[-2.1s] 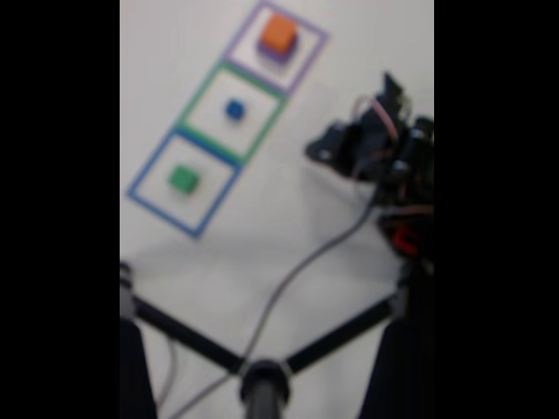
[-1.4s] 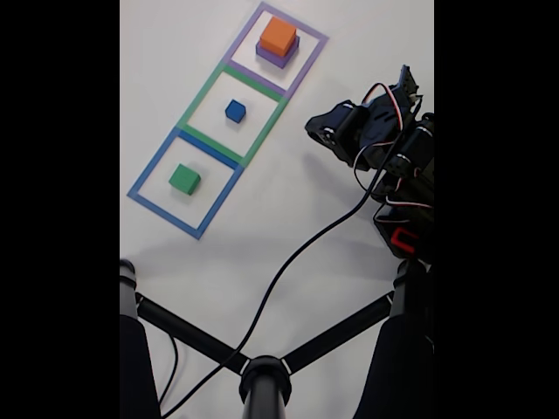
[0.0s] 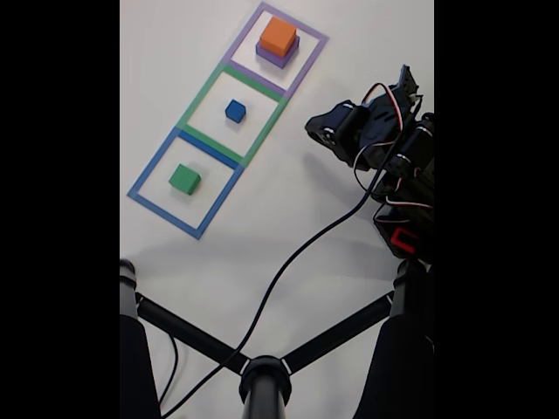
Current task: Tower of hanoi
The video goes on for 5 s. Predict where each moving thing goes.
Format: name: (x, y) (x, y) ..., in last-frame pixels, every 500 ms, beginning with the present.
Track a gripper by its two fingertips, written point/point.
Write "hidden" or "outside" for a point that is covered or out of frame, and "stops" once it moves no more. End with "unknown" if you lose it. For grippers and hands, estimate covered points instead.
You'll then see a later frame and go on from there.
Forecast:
black robot gripper: (307, 128)/(310, 124) (308, 114)/(312, 109) (305, 58)/(309, 53) (308, 56)/(312, 51) (312, 70)/(317, 66) (306, 78)/(311, 74) (286, 83)/(299, 72) (280, 100)/(307, 71) (271, 113)/(299, 82) (259, 128)/(285, 97) (242, 131)/(268, 95)

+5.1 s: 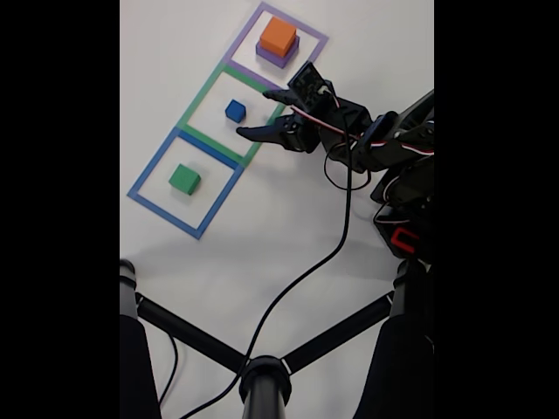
small blue cube: (236, 111) (236, 111) (236, 111) (236, 111) (241, 110) (246, 98) (271, 82) (297, 99) (263, 137) (232, 156) (211, 163)
black robot gripper: (238, 131)/(265, 94) (234, 128)/(256, 97) (230, 125)/(248, 99) (225, 121)/(240, 102) (232, 119)/(246, 102) (239, 107)/(252, 91) (263, 93)/(278, 74) (289, 113)/(304, 88) (257, 152)/(267, 126) (227, 169)/(235, 146) (206, 175)/(213, 153)

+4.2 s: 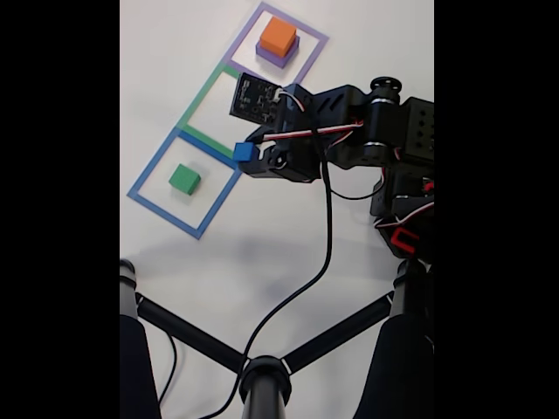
small blue cube: (245, 152) (224, 159) (203, 166) (182, 173) stops
black robot gripper: (240, 166)/(248, 141) (219, 171)/(226, 148) (198, 177)/(204, 155) (176, 182)/(182, 162) (174, 191)/(181, 162) (167, 196)/(175, 159) (185, 162)/(193, 128) (222, 103)/(232, 81) (260, 45)/(270, 34) outside outside

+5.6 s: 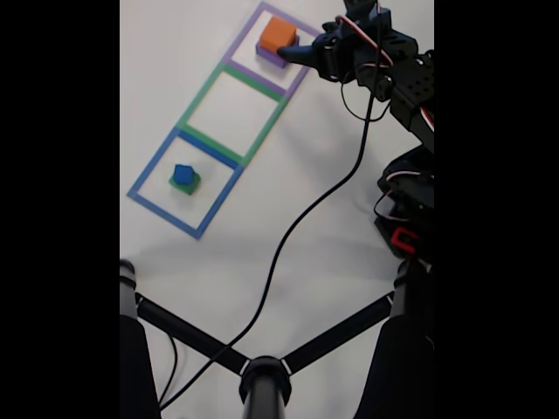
orange block: (278, 37) (278, 37) (278, 37) (278, 37) (278, 37) (277, 36) (277, 35) (276, 32) (273, 28) (275, 4) (294, 20)
black robot gripper: (279, 51)/(324, 27) (273, 60)/(323, 31) (265, 57)/(317, 26) (257, 54)/(307, 22) (249, 56)/(298, 22) (251, 52)/(294, 22) (256, 45)/(290, 23) (259, 42)/(289, 23) (259, 40)/(290, 23) (260, 20)/(293, 1) (283, 38)/(313, 11)

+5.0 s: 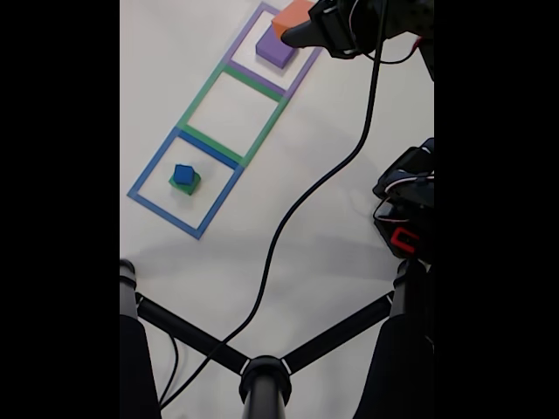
orange block: (294, 20) (280, 53) (266, 87) (253, 114) (247, 116) (241, 117) (239, 117) stops
black robot gripper: (283, 38)/(313, 11) (270, 71)/(296, 43) (256, 103)/(280, 74) (244, 130)/(266, 100) (238, 131)/(259, 103) (233, 133)/(253, 106) (230, 136)/(251, 105) (227, 138)/(249, 105) (227, 114)/(248, 86) (257, 99)/(264, 85) (279, 111)/(285, 97)

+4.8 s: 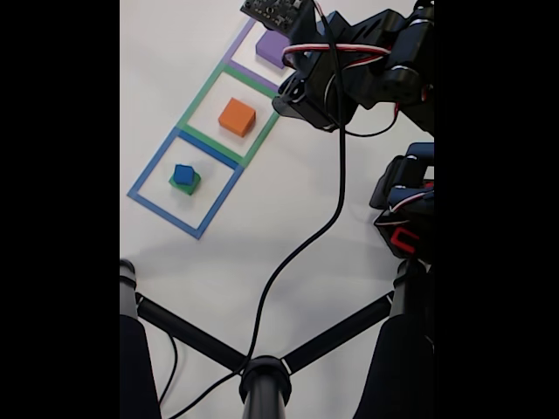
black robot gripper: (274, 104)/(280, 91) (287, 120)/(291, 107) (239, 164)/(251, 119) (210, 191)/(222, 128) (199, 201)/(209, 136) (190, 212)/(196, 148) (179, 219)/(183, 155) (178, 223)/(181, 159) (175, 211)/(180, 160) (173, 199)/(180, 161) (175, 188)/(181, 161)

